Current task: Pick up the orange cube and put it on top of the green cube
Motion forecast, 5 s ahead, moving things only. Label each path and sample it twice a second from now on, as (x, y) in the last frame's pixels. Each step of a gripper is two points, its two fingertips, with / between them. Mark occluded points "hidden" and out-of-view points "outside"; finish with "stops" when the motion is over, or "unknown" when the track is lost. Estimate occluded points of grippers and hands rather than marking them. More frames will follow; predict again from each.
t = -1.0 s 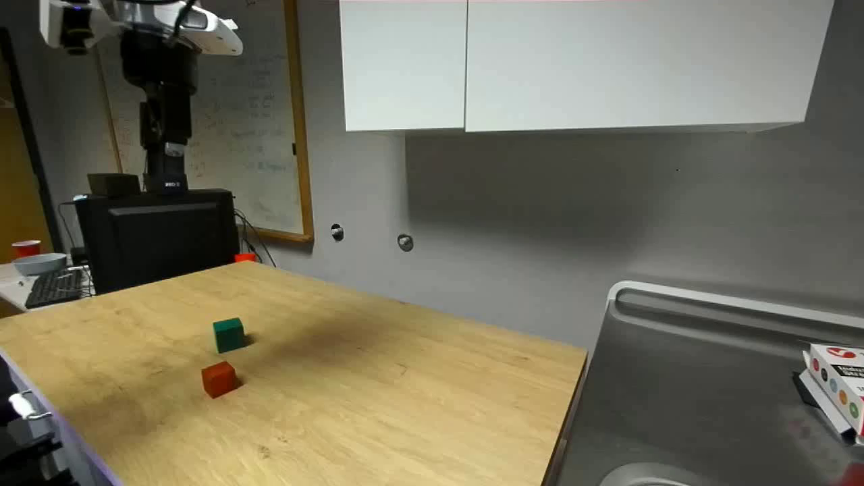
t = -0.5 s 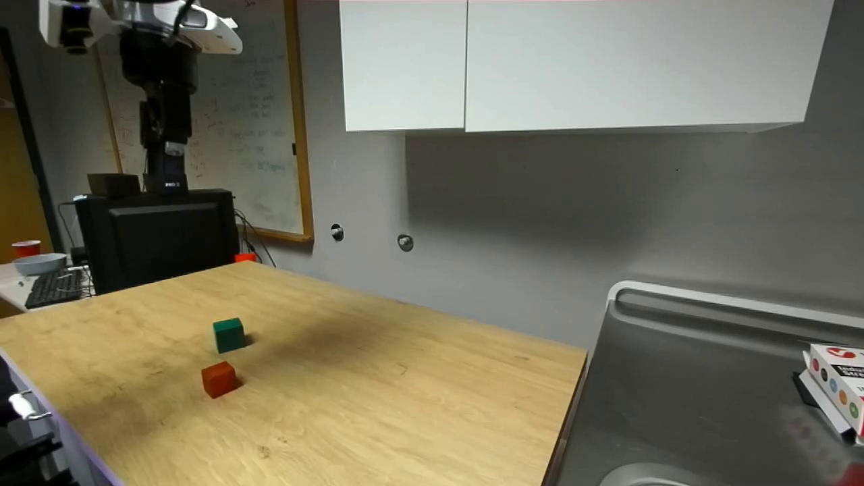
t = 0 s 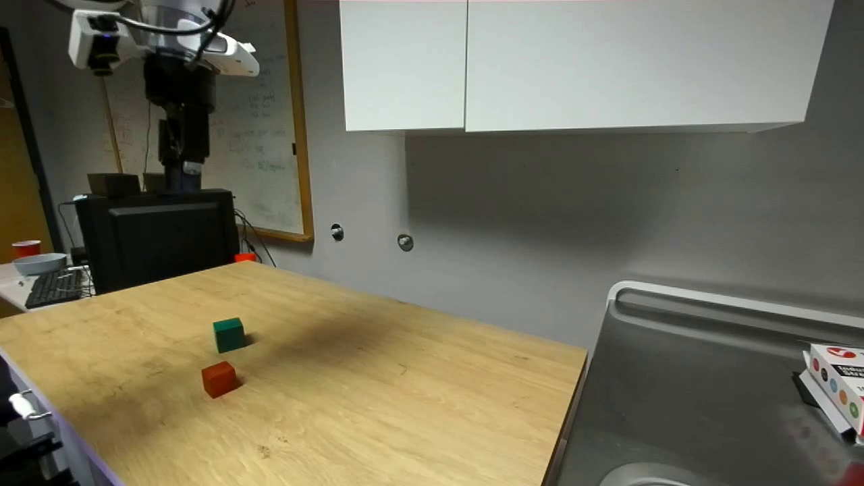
orange cube: (219, 379) (219, 379) (219, 379) (219, 379) (219, 381) (219, 381) (219, 381) (219, 380) (222, 376) (234, 355) (250, 310)
gripper: (188, 194)/(173, 194) (245, 263)/(230, 251) (221, 328)/(215, 303) (180, 380)/(184, 347) (174, 402)/(183, 366) (186, 398)/(197, 361) (213, 390)/(222, 356) (220, 395)/(228, 362) (219, 396)/(223, 378) (237, 370)/(239, 357) (256, 319)/(253, 312)

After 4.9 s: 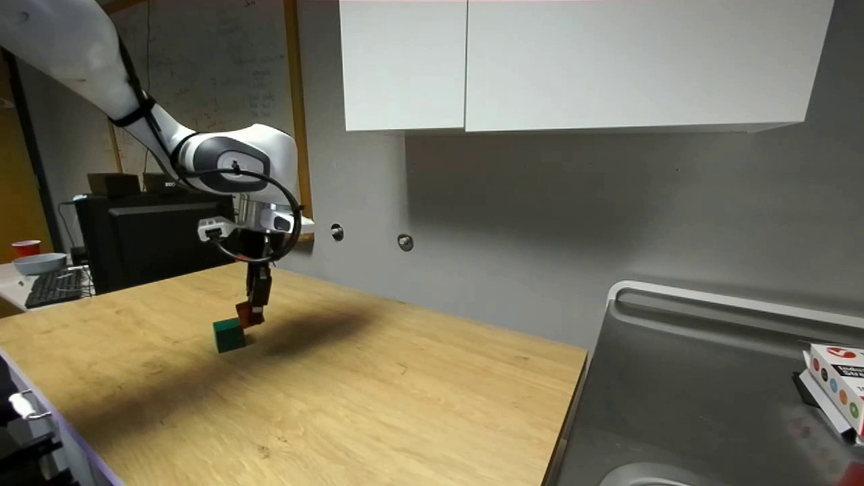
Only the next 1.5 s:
orange cube: (250, 313) (246, 297) (238, 303) (232, 312)
gripper: (255, 324)/(252, 317) (252, 302)/(248, 296) (244, 313)/(238, 307) (235, 322)/(230, 316)

